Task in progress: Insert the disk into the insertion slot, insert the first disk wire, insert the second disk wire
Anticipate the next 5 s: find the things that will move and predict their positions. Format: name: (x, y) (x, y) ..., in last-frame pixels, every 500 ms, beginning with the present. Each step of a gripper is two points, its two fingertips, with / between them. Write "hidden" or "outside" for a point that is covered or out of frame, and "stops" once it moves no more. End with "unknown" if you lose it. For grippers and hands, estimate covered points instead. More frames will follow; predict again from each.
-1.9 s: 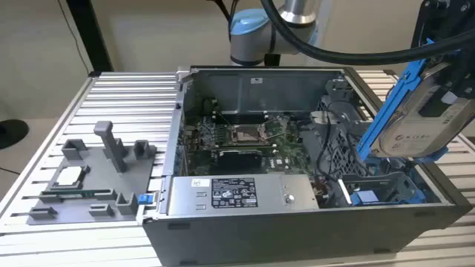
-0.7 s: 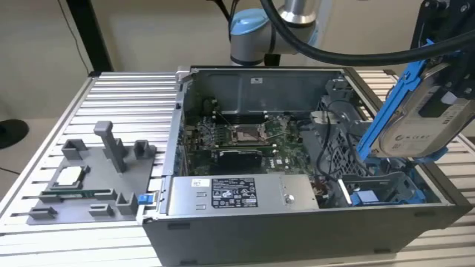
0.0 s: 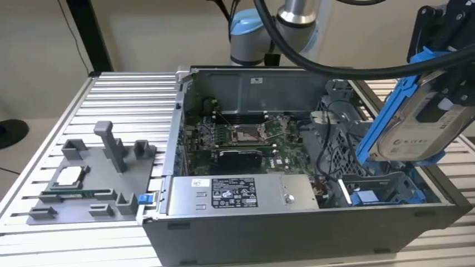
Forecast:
hard disk in blue caddy: (423, 116) (421, 121) (419, 125) (417, 128) (415, 132) (413, 135) (411, 137) (409, 139) (408, 140) (407, 142) (406, 144)
gripper: (417, 114)/(417, 114) (415, 120)/(415, 120) (413, 125)/(413, 125) (410, 126)/(410, 126) (409, 131)/(409, 131) (406, 136)/(406, 136) (404, 139)/(404, 139) (405, 141)/(405, 141) (404, 142)/(404, 142) (402, 143)/(402, 143) (400, 145)/(400, 145)

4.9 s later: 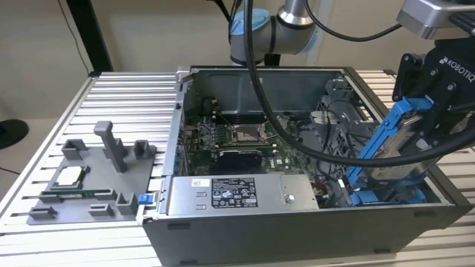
hard disk in blue caddy: (406, 143) (404, 145) (402, 148) (400, 149) (399, 151) (399, 152) (396, 156) (392, 160) (389, 164) (388, 166) (387, 167)
gripper: (400, 145)/(400, 145) (397, 147)/(397, 147) (395, 149)/(395, 149) (394, 151)/(394, 151) (395, 152)/(395, 152) (393, 152)/(393, 152) (391, 155)/(391, 155) (388, 160)/(388, 160) (385, 164)/(385, 164) (382, 167)/(382, 167) (382, 168)/(382, 168)

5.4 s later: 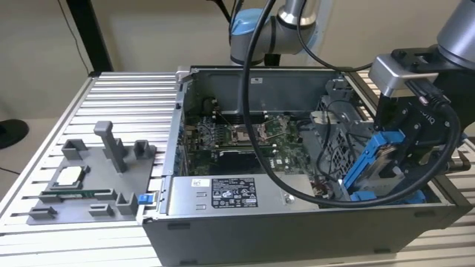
hard disk in blue caddy: (386, 168) (383, 175) (375, 186) (364, 200) stops
gripper: (382, 168)/(382, 168) (372, 141)/(403, 189) (372, 141)/(403, 189) (372, 141)/(403, 189) (374, 137)/(407, 185) (380, 127)/(415, 176) (380, 126)/(416, 175) (388, 126)/(424, 174) (391, 124)/(428, 172) (388, 121)/(423, 168) (384, 120)/(417, 165)

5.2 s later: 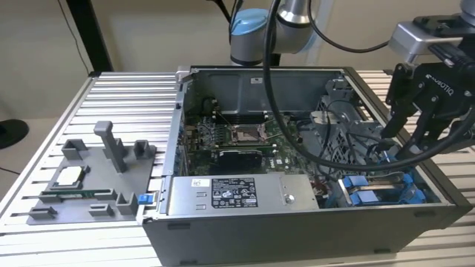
gripper: (383, 120)/(416, 165) (381, 121)/(413, 166) (380, 121)/(411, 166) (378, 122)/(408, 166) (377, 121)/(406, 165) (385, 146)/(385, 146) stops

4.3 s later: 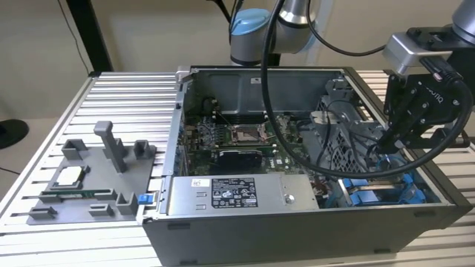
gripper: (386, 147)/(386, 147) (386, 148)/(386, 148) (387, 149)/(387, 149) (388, 150)/(388, 150) (390, 153)/(390, 153) (392, 157)/(392, 157) (393, 160)/(393, 160) (394, 163)/(394, 163) (396, 167)/(396, 167) (397, 170)/(397, 170) (398, 172)/(398, 172)

